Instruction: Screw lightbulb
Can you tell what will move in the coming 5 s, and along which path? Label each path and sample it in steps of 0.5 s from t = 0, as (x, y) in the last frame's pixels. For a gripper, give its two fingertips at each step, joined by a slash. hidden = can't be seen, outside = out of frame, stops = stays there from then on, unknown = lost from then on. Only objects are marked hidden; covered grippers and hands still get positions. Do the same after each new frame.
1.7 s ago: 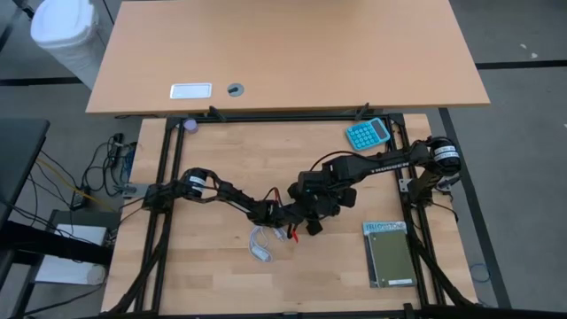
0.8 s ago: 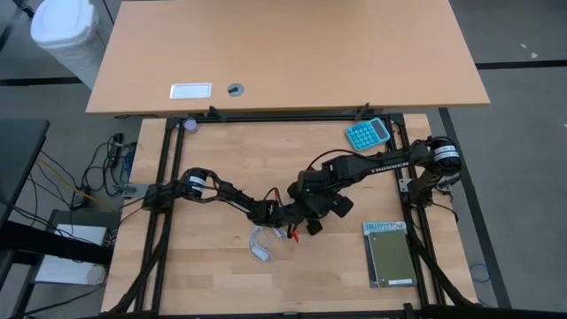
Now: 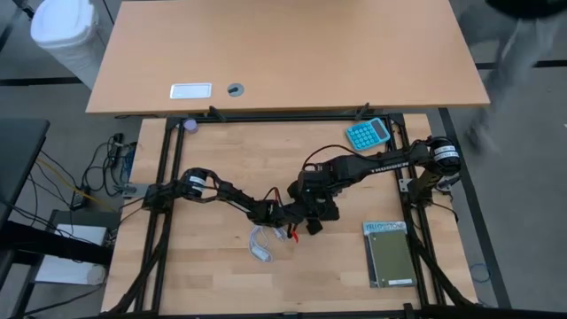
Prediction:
robot's right gripper: (320, 207)/(318, 192) (319, 208)/(316, 191) (324, 210)/(310, 192) (334, 206)/(314, 198) (331, 206)/(311, 198) (327, 205)/(313, 198) (325, 207)/(313, 197) (320, 209)/(314, 195) (317, 209)/(316, 193) (319, 209)/(314, 193) (326, 208)/(311, 194)

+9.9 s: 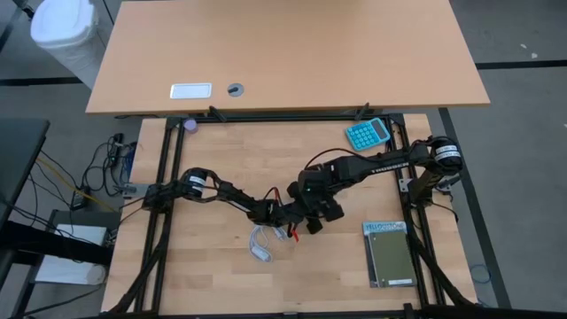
robot's right gripper: (320, 209)/(314, 194) (319, 210)/(314, 194) (328, 205)/(311, 191) (325, 204)/(311, 196) (323, 207)/(312, 194) (316, 208)/(313, 192) (318, 208)/(312, 192) (324, 206)/(313, 188) (324, 207)/(313, 188) (327, 204)/(320, 182) (337, 198)/(335, 176)

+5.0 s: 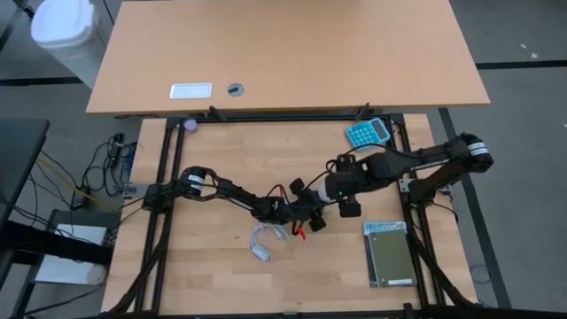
white lightbulb: (326, 192) (324, 192) (323, 193) (321, 193) (320, 196) (315, 198) stops
robot's right gripper: (337, 198)/(335, 176) (336, 203)/(334, 182) (343, 192)/(341, 171) (357, 180)/(355, 160) (353, 175)/(357, 154) (332, 200)/(336, 182) (318, 209)/(322, 191) (313, 217)/(315, 198) (317, 229)/(319, 209) (313, 213)/(318, 194) (314, 206)/(317, 194)

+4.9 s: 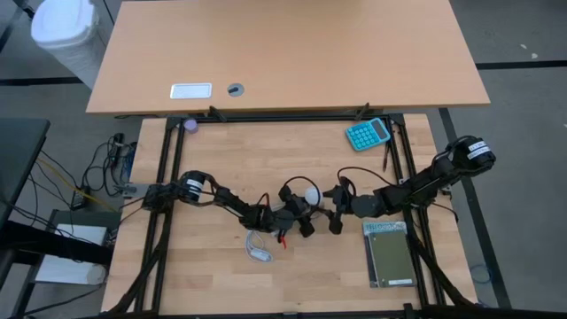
white lightbulb: (313, 196) (313, 196) (313, 196) (313, 195) (312, 195) (310, 194) (309, 194) (309, 194) (310, 193) (315, 200) (319, 207)
robot's left gripper: (310, 199)/(316, 209) (310, 199)/(316, 209) (310, 198)/(316, 208) (310, 198)/(316, 208) (310, 198)/(316, 208) (308, 196)/(314, 204) (306, 195)/(312, 203) (305, 195)/(312, 203) (309, 197)/(315, 206) (316, 209)/(319, 219) (319, 217)/(321, 228)
robot's right gripper: (314, 208)/(317, 195) (316, 206)/(319, 190) (311, 206)/(313, 191) (307, 204)/(309, 192) (307, 202)/(308, 193) (302, 203)/(305, 194) (302, 201)/(307, 193) (302, 203)/(307, 193) (310, 213)/(312, 195) (316, 215)/(312, 199) (321, 220)/(312, 204)

